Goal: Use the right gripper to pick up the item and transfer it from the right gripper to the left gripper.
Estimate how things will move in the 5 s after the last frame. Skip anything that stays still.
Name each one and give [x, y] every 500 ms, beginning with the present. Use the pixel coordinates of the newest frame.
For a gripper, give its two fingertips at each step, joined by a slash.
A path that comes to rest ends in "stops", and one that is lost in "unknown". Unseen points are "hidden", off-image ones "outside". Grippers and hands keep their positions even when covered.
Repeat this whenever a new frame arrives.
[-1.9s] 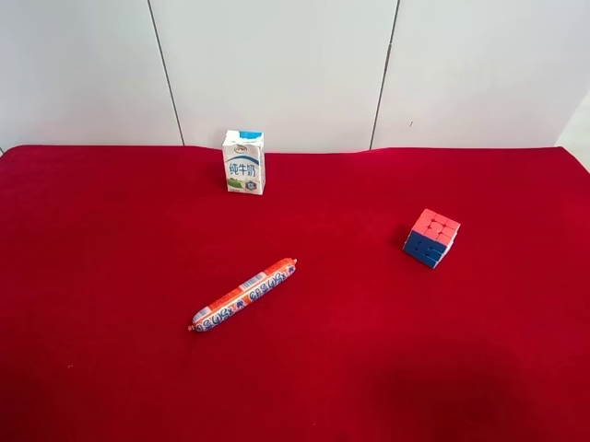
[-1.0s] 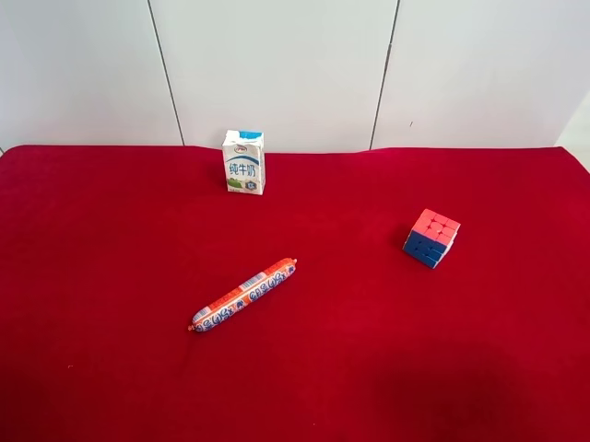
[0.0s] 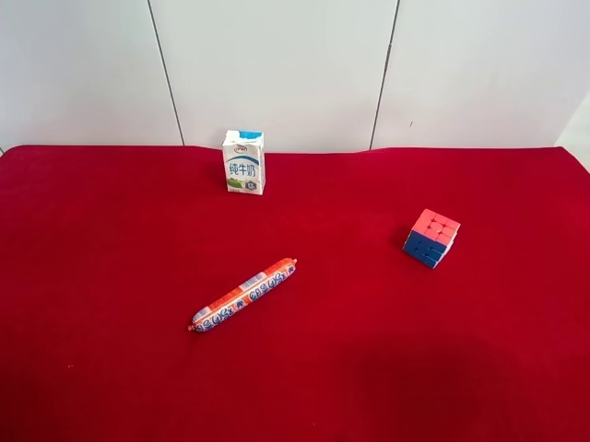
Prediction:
Rubik's cube: [431, 239] [431, 239] [431, 239] [431, 239] [431, 239] [430, 241] [429, 242] [433, 233] [438, 202] [410, 192] [342, 208]
right gripper: outside [571, 247]/[545, 182] [513, 248]/[503, 195] [454, 250]/[461, 209] [423, 252]/[439, 218] [422, 256]/[437, 225] [421, 259]/[436, 230] [425, 249]/[441, 220] [427, 221]/[444, 191] [397, 214]/[415, 180] [327, 233]/[343, 194]

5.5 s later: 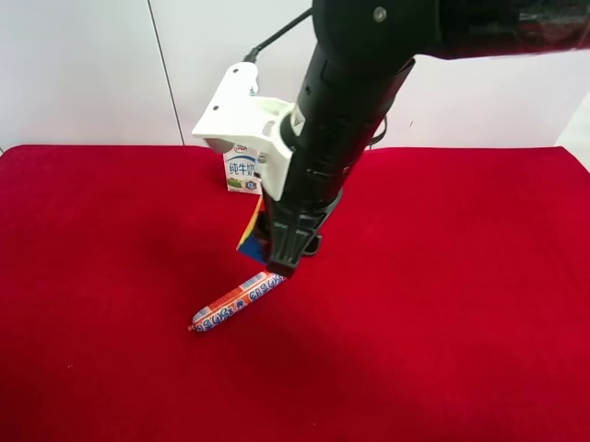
Rubik's cube: [277, 224] [266, 227] [258, 231] [229, 230] [190, 228] [174, 230] [161, 226] [151, 224] [142, 226] [133, 226] [136, 228]
left gripper: outside [89, 241]/[32, 278] [140, 228]/[85, 274] [159, 207]/[109, 264] [170, 198]/[124, 261] [171, 190]/[126, 256] [167, 193]/[123, 260] [164, 196]/[120, 263] [160, 202]/[124, 262] [155, 211]/[126, 266] [155, 218]/[131, 262]
right gripper: [259, 250]/[275, 208] [248, 252]/[265, 211] [242, 258]/[258, 214] [218, 262]/[236, 214] [182, 262]/[203, 213] [167, 264]/[189, 214] [153, 262]/[177, 210] [143, 260]/[167, 208] [135, 263]/[160, 210] [124, 264]/[150, 209] [121, 266]/[149, 203]

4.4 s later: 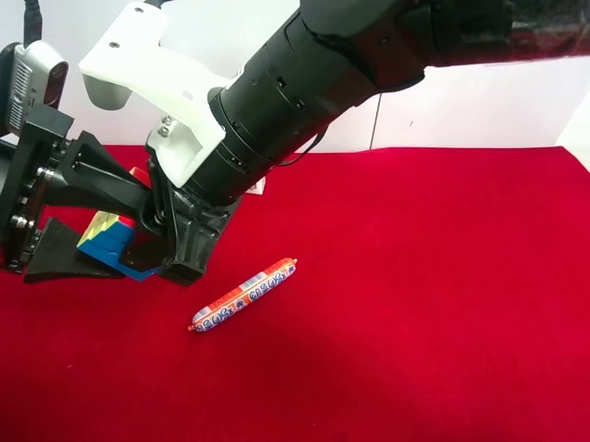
left gripper: [155, 208]/[124, 268] [155, 217]/[131, 262] [157, 222]/[130, 262] stops
right gripper: [124, 263]/[150, 209] [124, 264]/[150, 210] [112, 273]/[145, 181] [130, 267]/[167, 162] [271, 294]/[292, 174] [406, 334]/[422, 198] outside outside outside outside outside

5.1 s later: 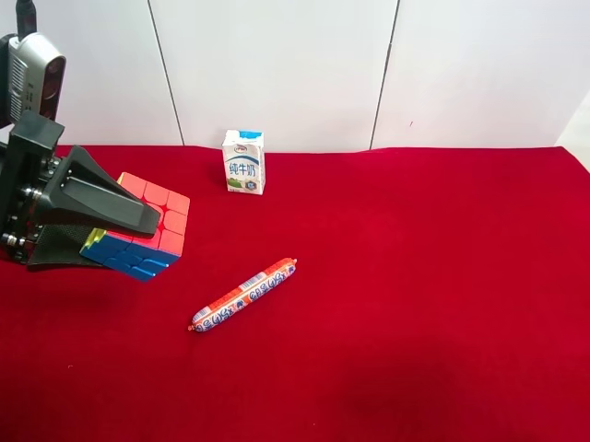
Rubik's cube: [136, 227] [115, 210] [93, 195] [101, 219] [112, 239] [119, 250] stops
left gripper: [157, 223]/[130, 259] [134, 215]/[98, 226] [114, 206]/[71, 206] [122, 228]/[78, 227] [132, 246]/[89, 244] [132, 221]/[68, 218] [55, 191]/[25, 193] [11, 175]/[0, 180] outside outside outside

